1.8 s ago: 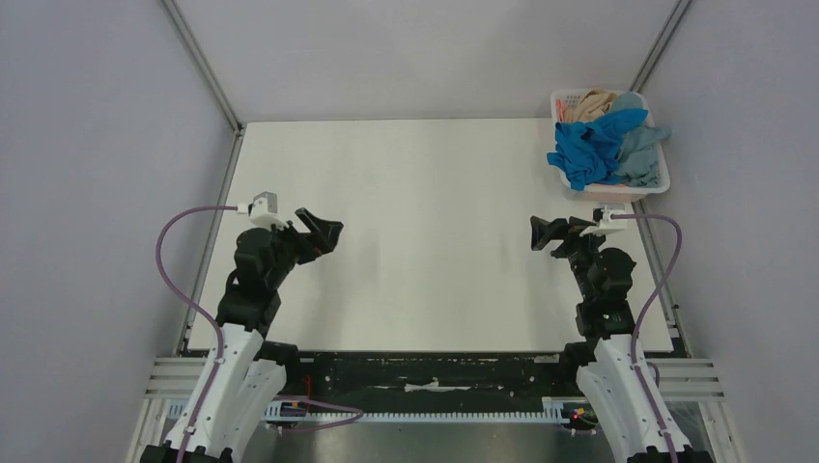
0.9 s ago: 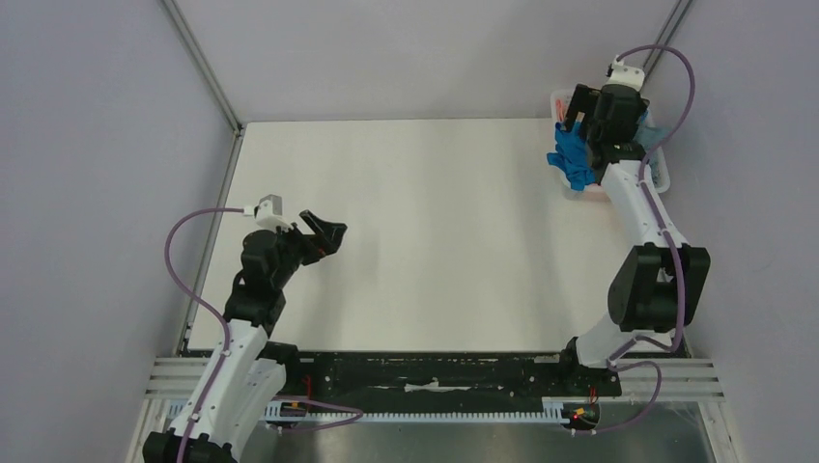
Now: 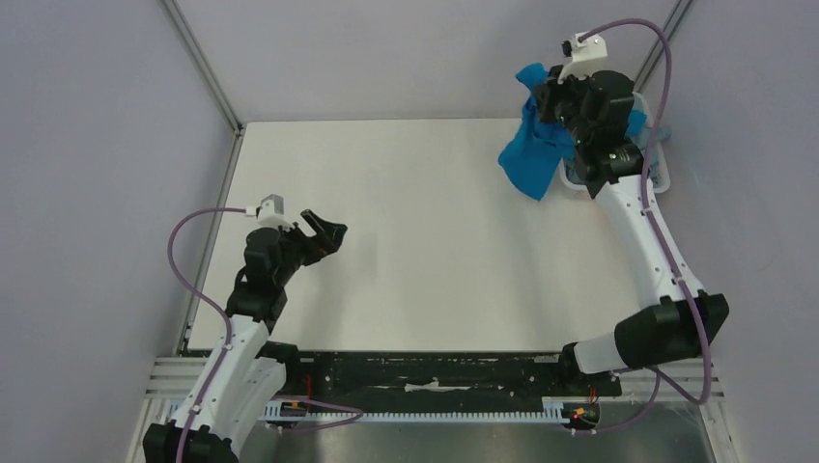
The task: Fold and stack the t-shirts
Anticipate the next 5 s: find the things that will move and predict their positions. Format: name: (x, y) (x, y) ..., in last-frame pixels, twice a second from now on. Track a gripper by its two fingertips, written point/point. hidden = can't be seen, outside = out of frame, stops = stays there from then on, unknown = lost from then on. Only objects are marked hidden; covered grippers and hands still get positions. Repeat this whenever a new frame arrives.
bright blue t-shirt: (561, 134) (513, 175) (466, 215) (424, 251) (424, 251) (426, 249) (437, 251) (447, 253) (448, 253) (449, 252) (446, 237)
robot's left gripper: (319, 237)/(344, 226) (314, 241)/(337, 228) (315, 261)/(334, 243) (301, 278)/(324, 254) (287, 274)/(310, 249) (286, 274)/(308, 249) (303, 294)/(325, 271) (325, 319)/(351, 301) (331, 339)/(358, 329) (361, 320)/(361, 320) (363, 276)/(363, 276)
robot's right gripper: (538, 87)/(539, 87) (436, 101)/(437, 100) (500, 232)/(525, 231) (458, 258)/(492, 245) (371, 321)/(390, 297) (406, 307)/(406, 307) (501, 262)/(502, 262) (504, 265)/(504, 265) (506, 269)/(507, 269) (506, 270)/(506, 270) (508, 250)/(508, 250)

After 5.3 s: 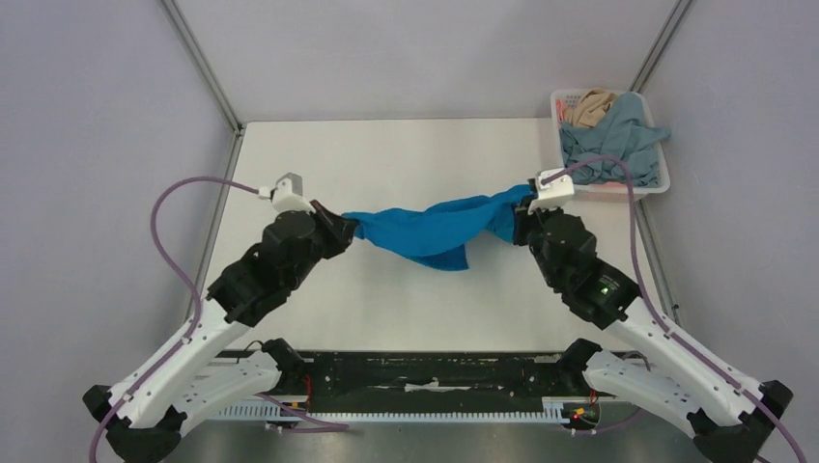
bright blue t-shirt: (444, 228) (408, 206) (401, 228) (401, 259) (403, 255) (403, 253) (403, 253) (405, 250) (413, 243) (414, 242) (421, 236)
robot's left gripper: (356, 222)/(356, 222) (267, 147)/(267, 147) (238, 123)/(238, 123) (311, 177)/(333, 165) (326, 176)/(351, 162) (357, 244)/(383, 234) (350, 245)/(376, 235) (349, 245)/(375, 234) (351, 244)/(376, 233) (351, 247)/(376, 235) (363, 243)/(388, 233)
robot's right gripper: (514, 203)/(515, 203) (557, 115)/(557, 114) (542, 90)/(542, 90) (460, 150)/(466, 146) (453, 163)/(485, 149) (430, 218)/(453, 195) (454, 206)/(461, 200) (496, 175)/(497, 175) (493, 180)/(524, 178) (460, 252)/(492, 245) (485, 229)/(518, 232)

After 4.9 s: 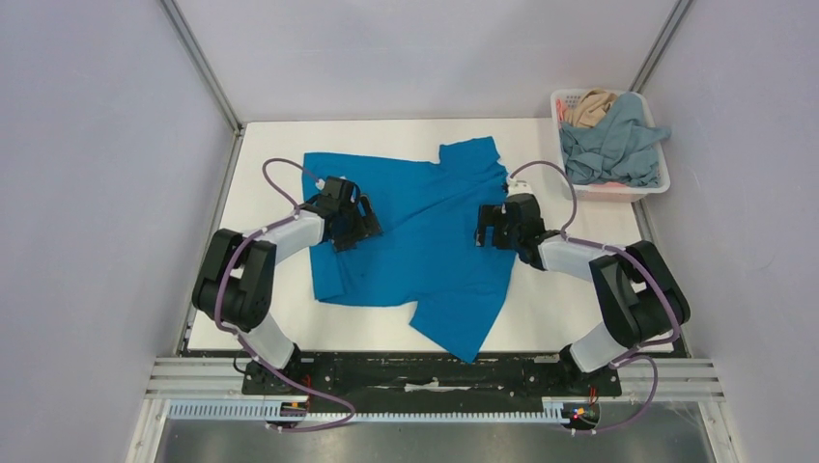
bright blue t-shirt: (417, 238) (431, 232) stops
robot's left gripper: (357, 244)/(382, 233) (379, 256)/(407, 250) (364, 279)/(393, 274) (296, 297)/(326, 281) (296, 300)/(323, 279) (327, 291)/(351, 271) (303, 293)/(326, 269) (292, 296)/(313, 269) (305, 314)/(315, 299) (314, 292)/(314, 292) (308, 285)/(308, 285)
robot's right gripper: (477, 234)/(510, 235) (498, 228)/(531, 231) (502, 230)/(536, 232) (505, 230)/(539, 233) (499, 224)/(535, 225) (478, 264)/(511, 262) (486, 254)/(519, 255) (511, 239)/(546, 245) (513, 254)/(549, 260) (517, 254)/(554, 260) (506, 257)/(542, 260)

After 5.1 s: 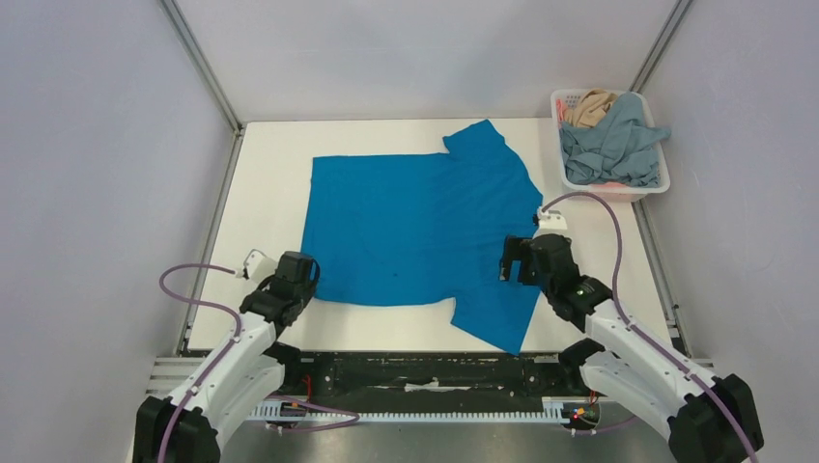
bright blue t-shirt: (433, 233) (433, 233) (433, 233) (432, 233) (431, 226) (430, 216) (429, 209) (429, 207) (429, 207) (430, 210) (436, 227)
robot's left gripper: (306, 285)/(306, 285) (304, 285)/(304, 285) (304, 287)/(304, 287) (302, 289)/(302, 289) (305, 277)/(305, 277) (307, 253)/(307, 253) (305, 240)/(305, 240) (302, 239)/(312, 225) (312, 233)/(330, 212) (331, 239)/(350, 220) (335, 261)/(354, 243)
robot's right gripper: (500, 262)/(536, 262) (481, 348)/(508, 330) (501, 350)/(511, 342) (501, 349)/(501, 348) (489, 292)/(489, 292) (497, 244)/(498, 244) (506, 222)/(507, 222) (504, 209)/(511, 207) (488, 206)/(524, 204) (482, 247)/(515, 247) (495, 276)/(529, 275)

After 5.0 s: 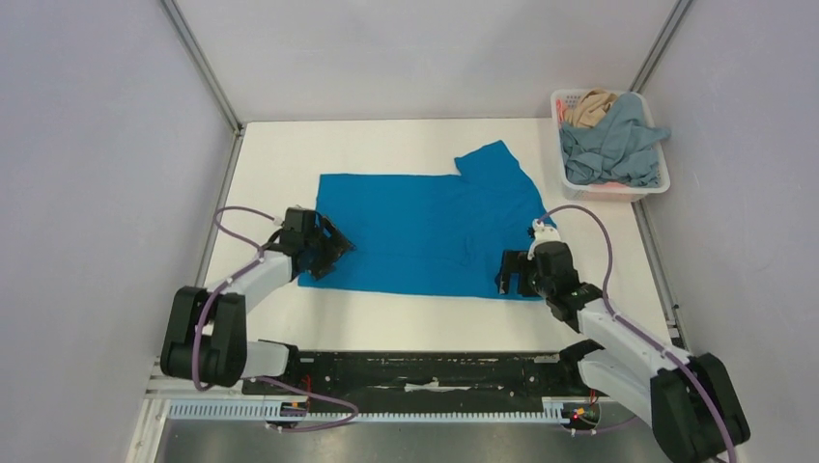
bright blue t-shirt: (436, 229) (436, 250) (436, 264) stops
robot's left gripper: (334, 266)/(353, 247) (334, 289)/(354, 271) (327, 310)/(349, 290) (318, 266)/(341, 245) (304, 216)/(326, 196) (314, 215)/(332, 199) (322, 216)/(332, 207) (326, 215)/(326, 215) (318, 224)/(318, 224) (317, 218)/(317, 218) (317, 214)/(317, 214)
robot's right gripper: (497, 279)/(530, 279) (498, 298)/(530, 299) (502, 310)/(535, 311) (499, 275)/(533, 274) (499, 234)/(534, 232) (496, 233)/(532, 230) (491, 231)/(526, 228) (488, 232)/(521, 231) (480, 204)/(515, 206) (474, 162)/(508, 160) (474, 170)/(503, 168)

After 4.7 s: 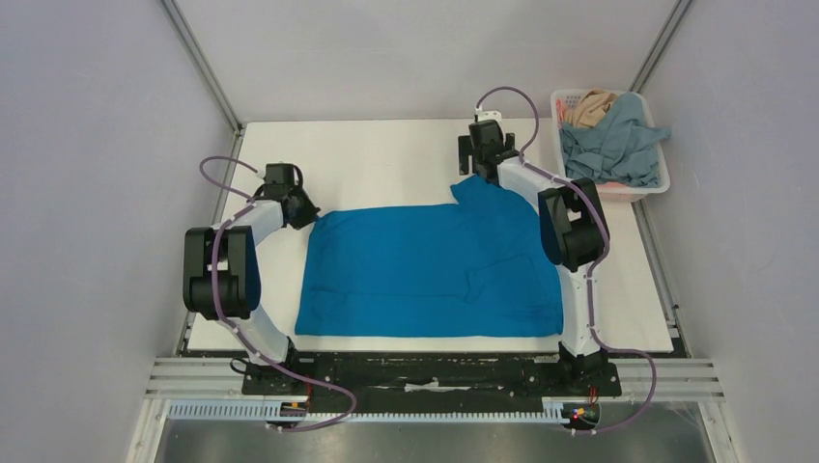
bright blue t-shirt: (436, 265) (436, 265) (436, 266) (435, 266) (435, 272) (434, 282) stops
robot's left gripper: (317, 216)/(317, 216) (316, 212)/(316, 212) (317, 211)/(317, 211) (317, 208)/(317, 208) (317, 221)/(317, 221) (311, 238)/(311, 238) (299, 254)/(299, 254) (291, 283)/(307, 261) (311, 260)/(327, 240) (320, 270)/(336, 249) (341, 260)/(360, 243)
robot's right gripper: (472, 165)/(504, 163) (477, 171)/(495, 171) (490, 179)/(490, 179) (496, 177)/(496, 177) (502, 202)/(502, 202) (509, 229)/(510, 229) (510, 255)/(511, 255) (509, 286)/(538, 292) (491, 263)/(524, 265) (495, 303)/(528, 303) (489, 276)/(523, 276)

